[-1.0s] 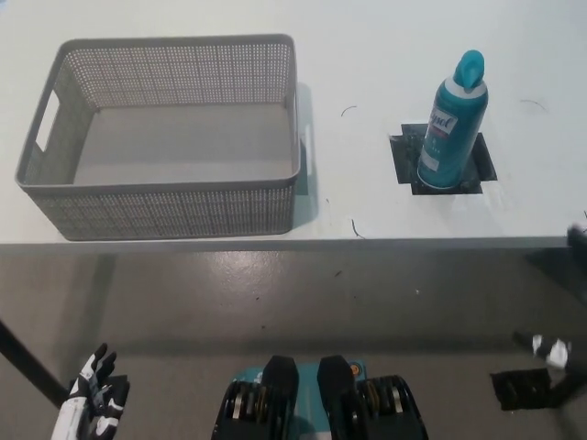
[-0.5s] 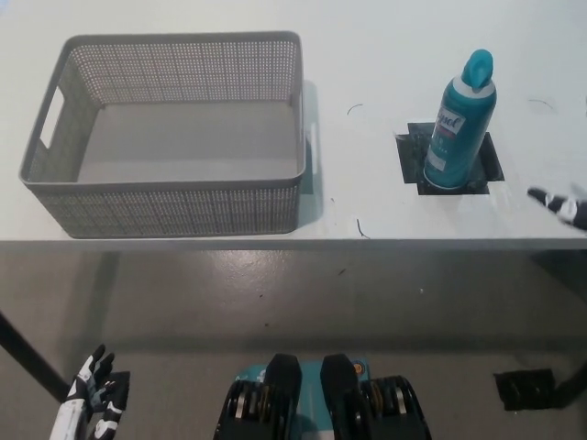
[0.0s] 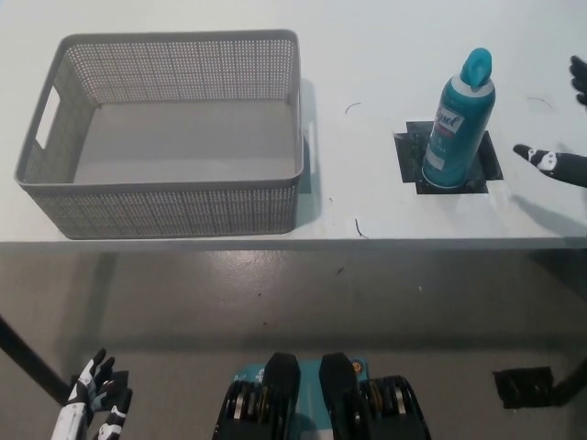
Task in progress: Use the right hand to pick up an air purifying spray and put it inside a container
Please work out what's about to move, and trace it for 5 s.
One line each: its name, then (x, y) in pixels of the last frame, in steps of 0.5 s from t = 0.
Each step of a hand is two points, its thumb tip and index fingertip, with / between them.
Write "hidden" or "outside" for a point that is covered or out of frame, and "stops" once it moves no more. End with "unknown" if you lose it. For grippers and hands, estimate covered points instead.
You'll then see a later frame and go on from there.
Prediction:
teal spray can: (458, 124) (458, 124) (458, 124) (457, 122) (458, 105) (469, 46) (460, 0) (249, 0) (235, 51) (219, 116) (179, 138)
left robot hand: (129, 390)/(105, 349) (131, 390)/(105, 349) (134, 387)/(107, 345) (133, 390)/(106, 346) (144, 385)/(127, 337) (141, 380)/(126, 333) (137, 389)/(121, 342) (140, 390)/(126, 343) (149, 386)/(135, 338) stops
right robot hand: (514, 148)/(573, 58) (493, 176)/(530, 102) (453, 183)/(489, 114) (433, 166)/(469, 112) (427, 98)/(477, 51) (449, 13)/(503, 0) (468, 0)/(518, 0) (234, 0)/(280, 0) (204, 38)/(253, 14) (206, 98)/(245, 34) (210, 80)/(242, 20)

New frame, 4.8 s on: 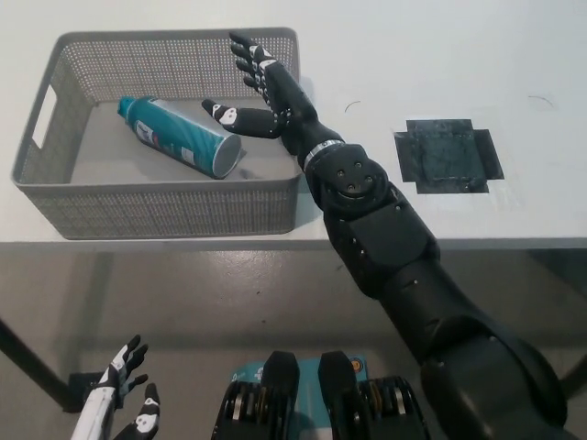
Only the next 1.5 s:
left robot hand: (151, 384)/(139, 335) (150, 392)/(138, 344) (150, 397)/(137, 350) (138, 399)/(121, 355)
right robot hand: (204, 103)/(230, 34) (219, 45)/(260, 0) (379, 137)/(418, 48) (555, 392)/(585, 367)

